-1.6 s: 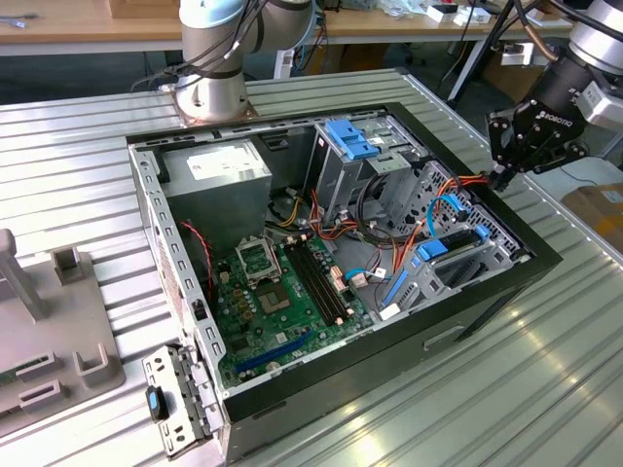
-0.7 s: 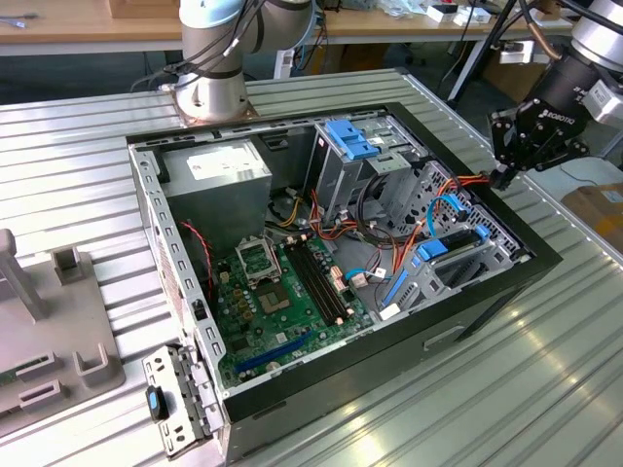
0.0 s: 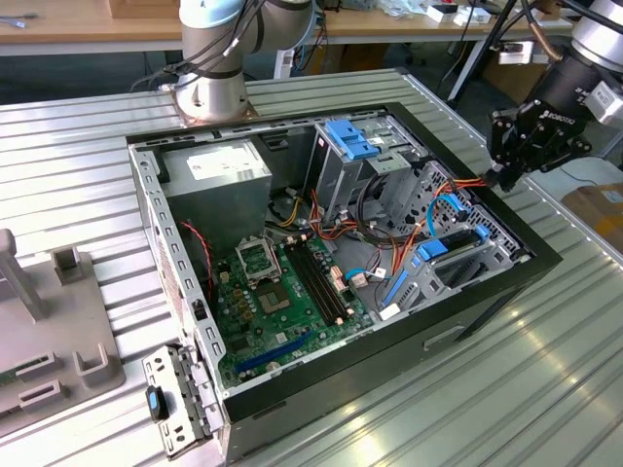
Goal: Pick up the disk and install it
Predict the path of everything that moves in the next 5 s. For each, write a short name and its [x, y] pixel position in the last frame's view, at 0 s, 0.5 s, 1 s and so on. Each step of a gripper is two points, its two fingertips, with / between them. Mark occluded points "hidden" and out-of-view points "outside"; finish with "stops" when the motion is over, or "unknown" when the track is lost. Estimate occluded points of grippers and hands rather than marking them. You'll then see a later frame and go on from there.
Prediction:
black power plug with coloured wires: [491, 181] [489, 182] [488, 182] [490, 182] [491, 182] [490, 183] [490, 183] [492, 180] [496, 172] [502, 164] [501, 162]
gripper: [491, 180]/[504, 183] [490, 181]/[502, 184] [487, 184]/[499, 186] [492, 185]/[494, 186] [491, 185]/[494, 186] [488, 186]/[496, 187] [489, 186]/[495, 187] [490, 186]/[494, 187] [499, 175]/[503, 175] [508, 164]/[512, 164] [505, 165]/[509, 165]

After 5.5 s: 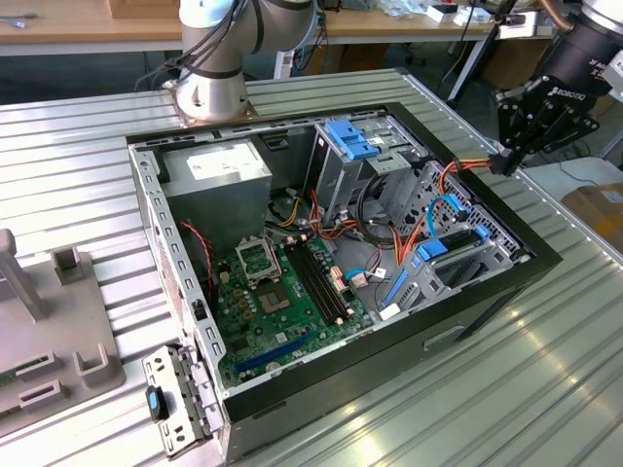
black power plug with coloured wires: [496, 163] [487, 166] [478, 169] [468, 172] [464, 173] stops
gripper: [498, 166]/[503, 167] [491, 169]/[496, 169] [482, 171]/[487, 172] [471, 175]/[476, 176] [463, 178]/[467, 179] stops

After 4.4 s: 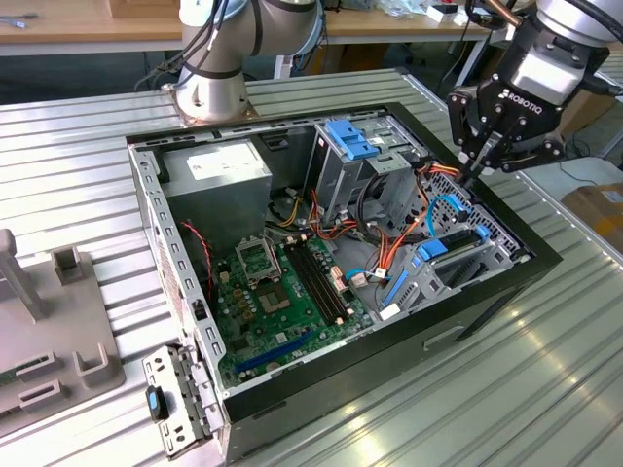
black power plug with coloured wires: [462, 177] [463, 177] [463, 176] [464, 177] [467, 180] [471, 185] [474, 190] [475, 192] [476, 194] stops
gripper: [463, 178]/[468, 180] [463, 178]/[468, 181] [464, 177]/[469, 181] [467, 179]/[471, 182] [469, 181]/[473, 184] [473, 185]/[477, 189] [480, 192]/[484, 195] [490, 202]/[494, 206] [492, 203]/[495, 207] [484, 195]/[488, 199] [482, 202]/[485, 206]

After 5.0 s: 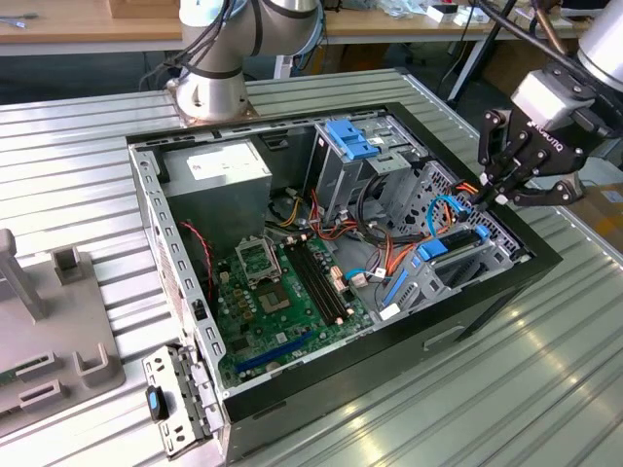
black power plug with coloured wires: [478, 198] [473, 203] [468, 207] [463, 211] [460, 215] [456, 217] stops
gripper: [482, 202]/[485, 206] [477, 211]/[480, 215] [472, 215]/[475, 219] [470, 218]/[473, 222] [465, 220]/[468, 224] [462, 223]/[464, 227] stops

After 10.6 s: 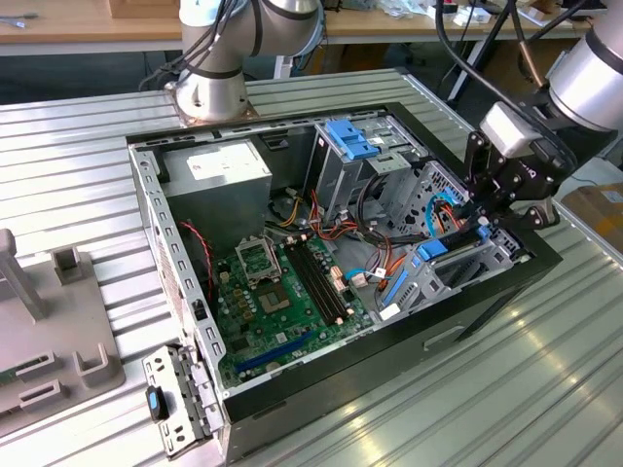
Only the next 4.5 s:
black power plug with coloured wires: [460, 212] [462, 209] [460, 211] [459, 212] [460, 212] [460, 210] [461, 209] [462, 207] [462, 203] [451, 202]
gripper: [466, 218]/[472, 227] [469, 212]/[475, 221] [466, 213]/[472, 222] [465, 215]/[470, 224] [464, 216]/[469, 225] [463, 216]/[469, 225] [464, 215]/[470, 224] [468, 210]/[473, 219] [469, 207]/[475, 216] [456, 207]/[462, 216]

